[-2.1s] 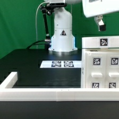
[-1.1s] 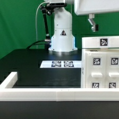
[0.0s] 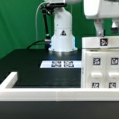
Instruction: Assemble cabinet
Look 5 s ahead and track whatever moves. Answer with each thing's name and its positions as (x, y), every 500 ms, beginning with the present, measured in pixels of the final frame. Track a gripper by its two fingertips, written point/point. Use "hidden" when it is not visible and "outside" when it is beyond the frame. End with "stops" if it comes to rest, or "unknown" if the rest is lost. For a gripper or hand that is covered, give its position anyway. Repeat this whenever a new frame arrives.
white cabinet top: (102, 42) (102, 42) (103, 42) (102, 42) (103, 43) (104, 43) (104, 43) (103, 43) (104, 43) (105, 43) (104, 43)
gripper: (102, 36)/(112, 34) (99, 38)/(106, 36) (99, 39)/(105, 37) (99, 39)/(105, 37) (96, 39)/(108, 37) (95, 39)/(112, 38) (95, 39)/(115, 38) (96, 39)/(115, 39) (100, 38)/(113, 38) (104, 38)/(110, 39) (105, 38)/(110, 39)

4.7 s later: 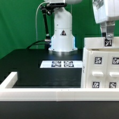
white cabinet top: (105, 43) (103, 44) stops
gripper: (105, 38)/(109, 39) (106, 36)/(112, 37) (105, 36)/(114, 36) (100, 34)/outside (99, 35)/outside (99, 36)/outside (99, 36)/outside (103, 36)/(117, 35) (106, 35)/(113, 35) (111, 33)/(106, 32) (107, 40)/(102, 38)

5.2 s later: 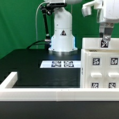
white cabinet top: (103, 44) (103, 44) (103, 44) (104, 44) (105, 44) (106, 44) (105, 44) (104, 44) (104, 44) (104, 44) (105, 44)
gripper: (106, 41)/(102, 39) (105, 41)/(103, 39) (105, 41)/(103, 39) (101, 40)/(106, 40) (98, 40)/(112, 40) (96, 40)/(115, 41) (96, 40)/(116, 41) (96, 40)/(115, 41) (99, 40)/(112, 41) (102, 40)/(109, 41) (107, 40)/(107, 41)

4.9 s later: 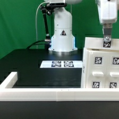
white cabinet top: (105, 44) (105, 44) (102, 45) stops
gripper: (107, 40)/(107, 41) (111, 39)/(110, 41) (111, 39)/(112, 40) (112, 35)/(115, 36) (107, 35)/outside (103, 36)/outside (97, 36)/outside (96, 36)/outside (96, 37)/(118, 34) (98, 37)/(112, 35) (103, 36)/(106, 35)

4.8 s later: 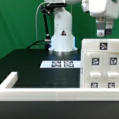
gripper: (101, 36)/(108, 35) (107, 38)/(107, 36) (107, 43)/(107, 41) (105, 43)/(106, 42) (104, 43)/(106, 42) (100, 43)/(109, 42) (98, 43)/(113, 43) (96, 42)/(114, 43) (95, 42)/(115, 43) (94, 42)/(113, 43) (95, 42)/(111, 43)

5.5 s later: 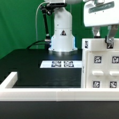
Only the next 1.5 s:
white cabinet top: (103, 45) (104, 44) (102, 46) (101, 46)
white cabinet body with doors: (102, 70) (102, 70) (100, 71) (100, 71)
gripper: (99, 41)/(108, 42) (103, 41)/(104, 42) (104, 40)/(105, 42) (105, 41)/(106, 43)

